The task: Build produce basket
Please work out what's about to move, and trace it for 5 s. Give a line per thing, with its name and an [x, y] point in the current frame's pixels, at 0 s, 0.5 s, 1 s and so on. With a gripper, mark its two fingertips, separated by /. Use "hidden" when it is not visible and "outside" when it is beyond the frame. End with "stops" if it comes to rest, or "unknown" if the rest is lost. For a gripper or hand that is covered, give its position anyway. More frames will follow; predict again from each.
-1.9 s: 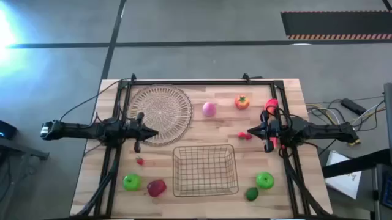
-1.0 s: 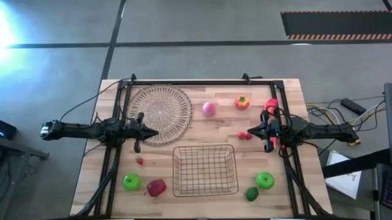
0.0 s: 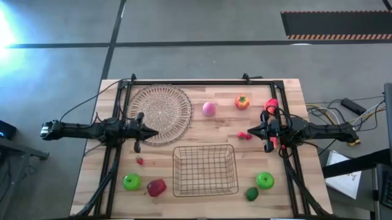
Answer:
wire basket: [205, 170] [205, 170] [205, 170] [205, 170] [205, 170] [205, 170] [205, 170] [200, 164] [172, 117] [163, 107] [162, 106]
robot's left gripper: [159, 134]/[159, 134] [157, 128]/[157, 128] [147, 120]/[147, 120] [173, 125]/[173, 125] [188, 137]/[188, 140] [195, 145]/[195, 152] [194, 148]/[194, 149] [187, 142]/[187, 142] [157, 106]/[157, 106] [141, 98]/[141, 98] [140, 102]/[140, 102]

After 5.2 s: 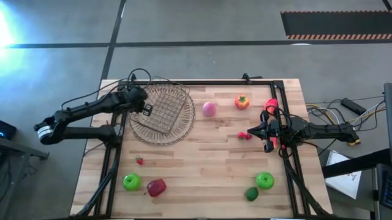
robot's left gripper: [139, 102]/[141, 103] [136, 97]/[143, 100] [153, 104]/[158, 109] [182, 127]/[184, 136] [212, 111]/[214, 120] [212, 101]/[215, 107] [212, 93]/[217, 104] [207, 93]/[213, 103] [207, 97]/[214, 107] [208, 102]/[213, 112] [209, 105]/[212, 115]

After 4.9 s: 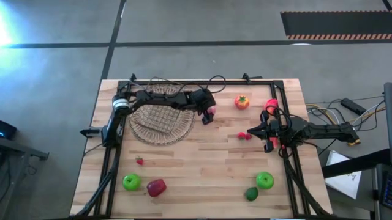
pink peach: [209, 109] [210, 112] [190, 105] [170, 99] [161, 96] [163, 101] stops
robot's left gripper: [208, 105]/[212, 115] [211, 105]/[213, 114] [203, 94]/[206, 104] [165, 92]/[170, 100] [162, 92]/[167, 100] [162, 94]/[165, 103] [161, 94]/[164, 104] [162, 91]/[167, 103] [163, 88]/[170, 100] [178, 105]/[187, 118] [173, 107]/[184, 120]

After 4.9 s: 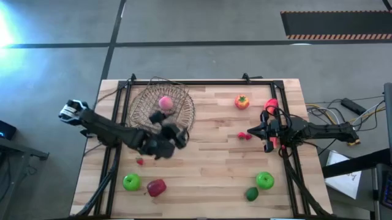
red-yellow tomato: [242, 102] [242, 102] [242, 102] [242, 102] [242, 102] [242, 102] [236, 101] [233, 101] [225, 104] [202, 106] [172, 109]
robot's left gripper: [176, 110]/[187, 123] [170, 109]/[180, 121] [176, 124]/[185, 137] [180, 129]/[188, 143] [180, 128]/[189, 141] [180, 129]/[190, 142] [180, 130]/[190, 143] [181, 130]/[190, 144] [180, 138]/[187, 152] [160, 134]/[169, 150] [155, 129]/[164, 144]
robot's right gripper: [247, 132]/[247, 132] [247, 132]/[247, 132] [247, 129]/[247, 129] [244, 120]/[244, 119] [241, 111]/[247, 105] [240, 107]/[249, 97] [235, 104]/[243, 95] [228, 106]/[235, 97] [224, 105]/[229, 97] [203, 112]/[206, 102] [166, 114]/[167, 104]

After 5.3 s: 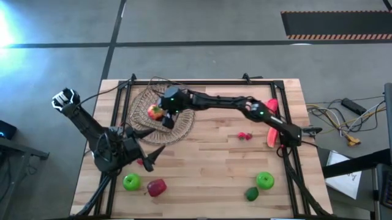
red-yellow tomato: [156, 112] [162, 114] stops
red-orange mango: [269, 108] [269, 108] [269, 108] [269, 108] [269, 108] [269, 108] [269, 108] [269, 108] [262, 110] [254, 112] [239, 112]
robot's left gripper: [156, 129]/[165, 145] [157, 131]/[166, 146] [157, 131]/[166, 146] [157, 131]/[166, 146] [157, 132]/[166, 147] [157, 132]/[166, 147] [157, 130]/[166, 144] [157, 130]/[166, 144] [159, 132]/[168, 146] [163, 137]/[172, 150] [162, 136]/[171, 150]
robot's right gripper: [158, 116]/[159, 107] [164, 118]/[166, 109] [166, 120]/[167, 109] [167, 118]/[168, 105] [182, 113]/[183, 100] [223, 105]/[230, 92] [255, 104]/[268, 97] [262, 106]/[276, 102] [255, 109]/[268, 105] [245, 111]/[253, 107] [231, 107]/[237, 102]

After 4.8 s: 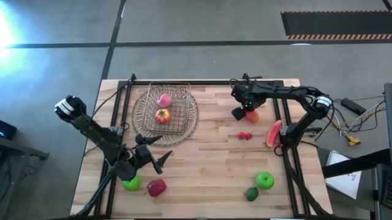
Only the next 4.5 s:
red-orange mango: [250, 114] [224, 109] [197, 104] [178, 99] stops
robot's right gripper: [241, 112]/[247, 108] [206, 94]/[212, 88] [177, 93]/[181, 88] [173, 98]/[178, 92] [173, 98]/[180, 90] [172, 96]/[180, 88] [178, 92]/[184, 81] [204, 112]/[209, 100] [247, 126]/[256, 119] [268, 127]/[279, 121]

